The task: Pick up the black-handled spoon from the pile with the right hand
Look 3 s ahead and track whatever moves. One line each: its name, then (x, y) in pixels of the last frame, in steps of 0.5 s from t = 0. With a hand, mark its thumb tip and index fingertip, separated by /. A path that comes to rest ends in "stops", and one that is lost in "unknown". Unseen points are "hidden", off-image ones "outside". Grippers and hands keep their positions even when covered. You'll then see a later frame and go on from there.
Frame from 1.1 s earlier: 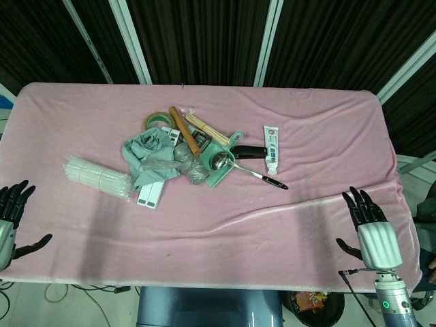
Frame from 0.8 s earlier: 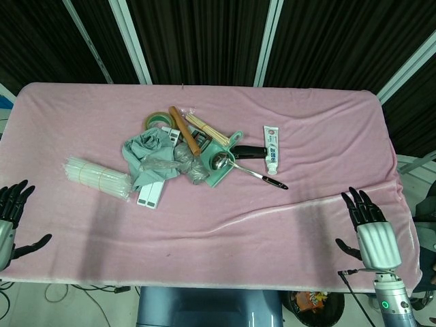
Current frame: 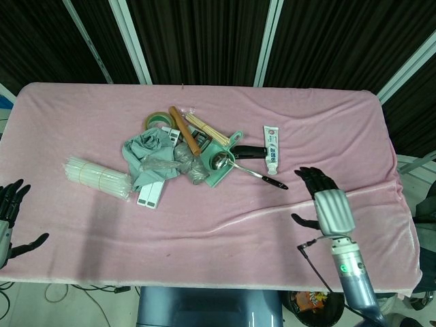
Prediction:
black-handled metal spoon: (247, 170) (247, 170) (247, 170) (247, 170) (245, 170) (245, 170) (265, 191)
right robot hand: (293, 215)/(296, 172) (253, 190)/(251, 159) (243, 181)/(240, 155) (245, 181)/(245, 167) (245, 174)/(244, 170) (245, 175)/(242, 172) (272, 200)/(267, 193)

